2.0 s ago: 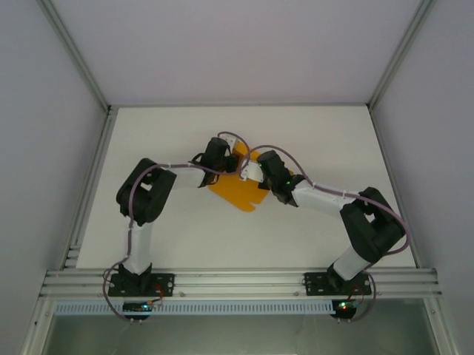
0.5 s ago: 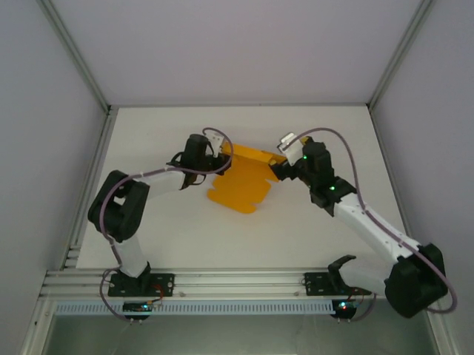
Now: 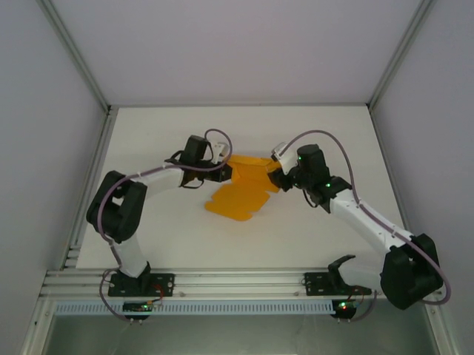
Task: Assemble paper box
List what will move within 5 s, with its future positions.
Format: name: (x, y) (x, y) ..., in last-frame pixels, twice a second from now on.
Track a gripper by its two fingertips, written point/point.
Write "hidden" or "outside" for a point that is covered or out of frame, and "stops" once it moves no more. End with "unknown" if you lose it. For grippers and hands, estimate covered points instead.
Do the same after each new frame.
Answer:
orange paper box: (244, 184) (240, 184) (237, 185) (233, 185) (235, 184) (237, 182) (239, 182) (239, 181) (237, 177) (237, 174) (238, 172)
robot's left gripper: (233, 170)/(233, 171) (227, 171)/(228, 171) (226, 170)/(227, 170) (223, 169)/(229, 169) (227, 163)/(233, 162) (232, 165)/(237, 164) (234, 163)/(235, 163) (223, 164)/(224, 164) (218, 162)/(219, 162) (218, 163)/(219, 163) (221, 160)/(222, 160)
robot's right gripper: (270, 170)/(275, 165) (264, 175)/(265, 174) (264, 174)/(264, 173) (261, 176)/(261, 175) (263, 175)/(263, 175) (263, 175)/(263, 175) (267, 171)/(268, 171) (263, 180)/(282, 169) (270, 146)/(296, 137) (255, 160)/(278, 149) (253, 147)/(279, 141)

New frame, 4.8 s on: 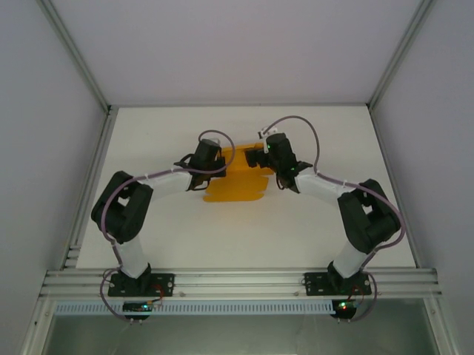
robot's right gripper: (251, 148)/(276, 141) (278, 158)/(306, 156) (274, 168)/(299, 166) (258, 159)/(282, 156) (268, 160)/(293, 155) (273, 158)/(290, 154) (270, 156)/(274, 155) (267, 154)/(268, 154) (259, 152)/(260, 152) (251, 157)/(270, 152) (300, 142)/(328, 144)

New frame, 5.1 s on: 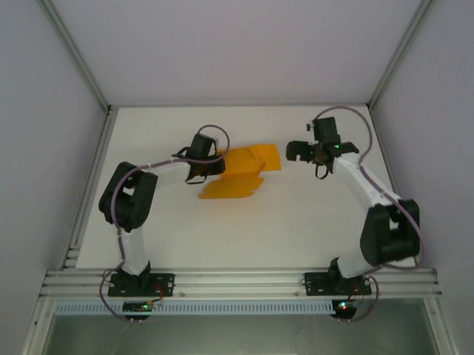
robot's right gripper: (292, 149)/(317, 150) (254, 165)/(265, 160) (247, 162)/(258, 157) (260, 157)/(261, 156) (267, 155)/(268, 155) (266, 157)/(268, 157) (266, 154)/(273, 152) (255, 150)/(278, 142) (289, 149)/(314, 148) (269, 164)/(282, 160) (256, 161)/(264, 158)

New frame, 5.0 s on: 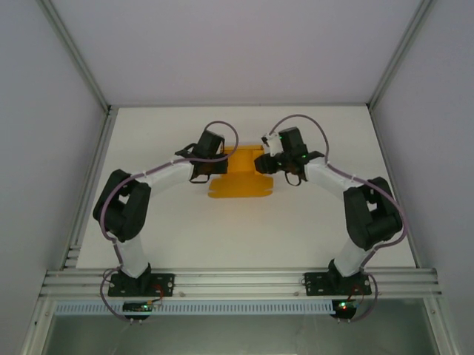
orange paper box: (241, 172) (246, 167) (250, 167) (250, 170) (242, 179) (233, 199) (232, 210) (229, 207) (227, 203) (227, 202) (226, 196)
robot's left gripper: (223, 161)/(224, 161) (225, 159)/(226, 159) (232, 156)/(233, 156) (229, 160)/(230, 160) (227, 162)/(228, 162) (223, 186)/(224, 187) (226, 190)/(226, 191) (229, 173)/(232, 189) (225, 144)/(238, 169) (152, 155)/(179, 152) (152, 160)/(178, 155)
robot's right gripper: (256, 161)/(264, 158) (265, 150)/(266, 150) (275, 149)/(276, 150) (264, 155)/(275, 155) (260, 149)/(285, 144) (296, 157)/(323, 156) (300, 162)/(326, 163) (301, 165)/(327, 166) (292, 169)/(316, 168) (230, 190)/(242, 174) (238, 186)/(242, 182)

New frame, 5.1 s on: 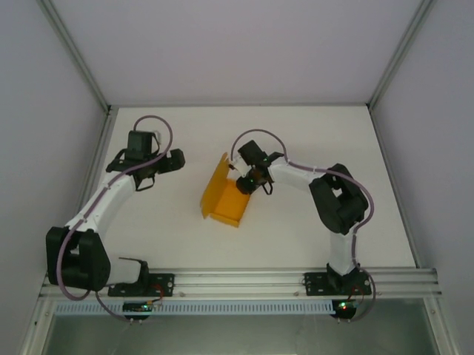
orange paper box: (226, 195) (231, 181) (233, 178) (233, 178) (234, 178) (235, 171) (236, 157) (237, 151) (236, 152) (234, 156) (232, 160)
robot's left gripper: (153, 161)/(178, 155) (156, 163)/(180, 157) (180, 160)/(200, 165) (204, 152)/(216, 165) (209, 157)/(213, 164) (212, 159)/(212, 159) (216, 144)/(216, 144) (219, 139)/(219, 138) (222, 141)/(222, 141) (217, 152)/(219, 152) (203, 166)/(219, 165)
robot's right gripper: (241, 186)/(245, 182) (252, 189)/(255, 189) (243, 179)/(269, 174) (249, 164)/(261, 147) (256, 165)/(259, 158) (256, 163)/(256, 162) (258, 140)/(259, 140) (255, 139)/(256, 139) (257, 142)/(257, 142) (256, 150)/(256, 150) (251, 153)/(252, 153)

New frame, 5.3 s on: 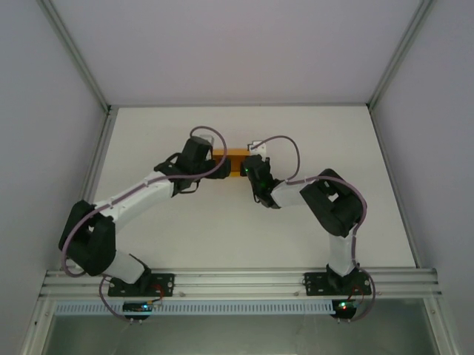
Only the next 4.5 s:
orange paper box: (230, 163) (229, 163) (227, 163) (227, 162) (226, 160) (222, 160) (220, 159) (219, 158) (245, 156) (262, 172)
robot's left gripper: (199, 159)/(225, 160) (199, 144)/(222, 138) (206, 160)/(222, 155) (205, 160)/(220, 156) (207, 161)/(218, 157) (202, 163)/(208, 159) (202, 164)/(206, 160) (200, 164)/(208, 158) (210, 139)/(231, 152) (237, 158)/(245, 184)
robot's right gripper: (251, 153)/(252, 153) (250, 153)/(251, 152) (243, 168)/(254, 166) (242, 177)/(264, 172) (250, 166)/(273, 165) (239, 148)/(260, 151) (229, 150)/(244, 158) (228, 150)/(234, 155) (255, 149)/(260, 155) (271, 166)/(275, 174)

